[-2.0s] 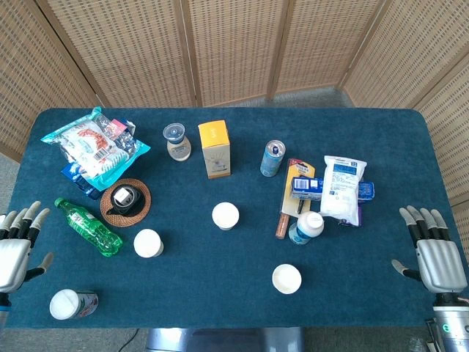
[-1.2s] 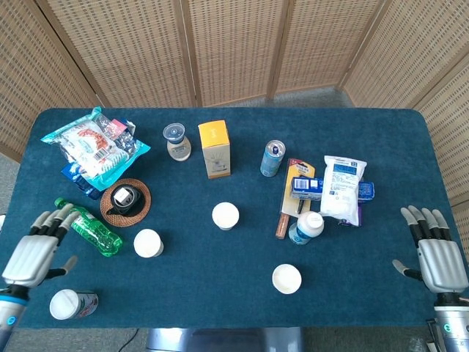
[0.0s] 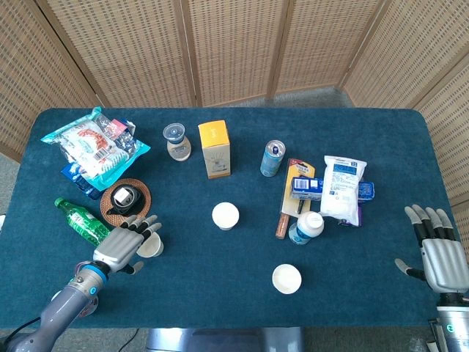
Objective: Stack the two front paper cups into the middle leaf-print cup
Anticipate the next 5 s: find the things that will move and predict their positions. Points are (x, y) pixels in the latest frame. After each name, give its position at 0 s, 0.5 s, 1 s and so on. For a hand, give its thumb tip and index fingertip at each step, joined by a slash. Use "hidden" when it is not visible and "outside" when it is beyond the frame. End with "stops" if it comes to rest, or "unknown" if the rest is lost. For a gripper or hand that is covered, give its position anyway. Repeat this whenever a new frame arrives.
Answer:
white paper cup: (149, 243) (149, 243) (149, 244) (150, 243) (158, 236) (178, 219) (206, 213) (221, 213) (223, 213) stops
left hand: (142, 263)/(160, 224) (145, 263)/(163, 224) (145, 259)/(160, 228) (145, 255)/(160, 228) (153, 248)/(168, 221) (171, 232)/(186, 203) (201, 226)/(216, 197) (216, 225)/(232, 197) (217, 225)/(233, 197) (210, 227)/(226, 192) (196, 230)/(214, 193)
right hand: (396, 260)/(406, 208) (399, 259)/(410, 207) (399, 259)/(411, 207) (399, 259)/(411, 207) (399, 259)/(411, 207) (398, 260)/(409, 208) (400, 259)/(411, 207) stops

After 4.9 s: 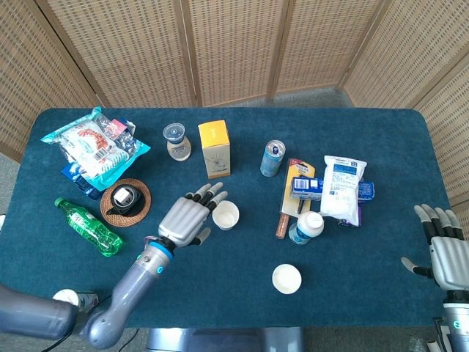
white paper cup: (287, 279) (287, 279) (287, 279) (287, 279) (287, 279) (287, 279) (287, 279) (287, 279) (287, 281) (286, 282) (274, 277)
left hand: (209, 230)/(226, 193) (146, 232)/(162, 191) (92, 252)/(100, 205) (68, 264)/(72, 214) (67, 271)/(72, 223) (64, 270)/(70, 223) (60, 268)/(64, 220) stops
right hand: (402, 258)/(415, 206) (396, 260)/(406, 208) (377, 277)/(380, 222) (361, 294)/(356, 237) (346, 311)/(333, 255) (317, 316)/(299, 263) (291, 310)/(270, 260) (286, 304)/(267, 258) (288, 299)/(272, 266) (287, 297)/(272, 270) (277, 293)/(260, 265)

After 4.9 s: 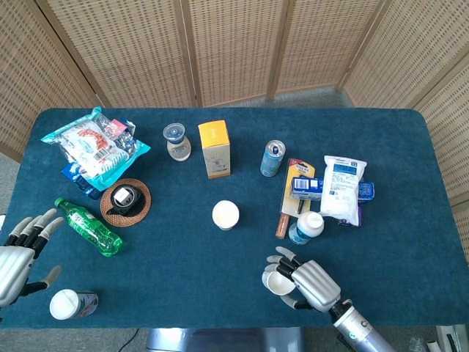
white paper cup: (278, 281) (254, 263) (231, 243) (223, 221) (225, 214) stops
right hand: (282, 296)/(265, 268) (258, 278)/(239, 250) (236, 258)/(216, 230) (227, 235)/(208, 208) (230, 227)/(212, 200) (231, 230)/(213, 201) (233, 229)/(211, 192) (263, 218)/(247, 178) (319, 214)/(315, 171) (374, 223)/(381, 178) (397, 241)/(407, 197)

